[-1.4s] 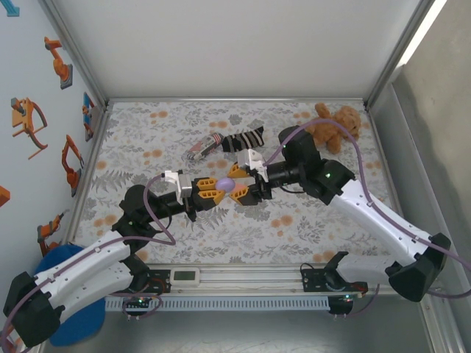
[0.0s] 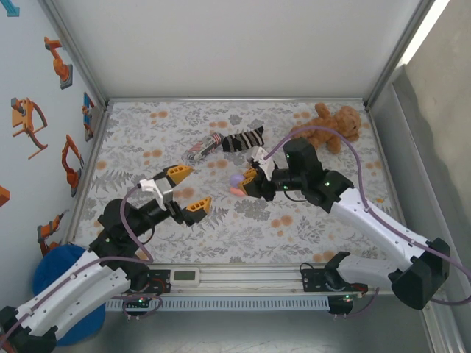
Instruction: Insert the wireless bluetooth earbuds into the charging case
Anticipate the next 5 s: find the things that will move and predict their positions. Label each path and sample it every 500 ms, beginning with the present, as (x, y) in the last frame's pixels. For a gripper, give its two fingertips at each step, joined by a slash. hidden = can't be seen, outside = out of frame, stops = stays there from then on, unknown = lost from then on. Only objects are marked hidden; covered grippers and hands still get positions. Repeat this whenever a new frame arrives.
purple round case: (238, 182) (248, 192) (249, 205) (248, 213) (247, 217) stops
robot's left gripper: (192, 170)/(209, 197) (182, 172)/(204, 190) (185, 173)/(207, 191) (184, 174)/(205, 191) (184, 174)/(205, 191) (182, 174)/(204, 190) (169, 170)/(195, 182) (135, 166)/(165, 168) (120, 166)/(150, 163) (115, 171)/(143, 166) (121, 172)/(148, 170)
robot's right gripper: (239, 185)/(241, 181) (249, 199)/(252, 197) (248, 208)/(251, 207) (248, 215)/(251, 215) (246, 216)/(251, 215) (249, 213)/(255, 212) (259, 197)/(267, 194) (282, 172)/(299, 168) (306, 166)/(332, 167) (330, 173)/(357, 179) (325, 171)/(351, 176)

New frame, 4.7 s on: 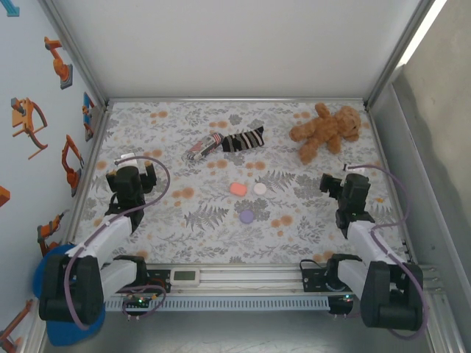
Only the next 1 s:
robot's left gripper: (118, 170)/(145, 166) (124, 168)/(150, 166) (133, 168)/(158, 168)
robot's right gripper: (329, 175)/(356, 182) (322, 168)/(348, 172) (316, 163)/(340, 166)

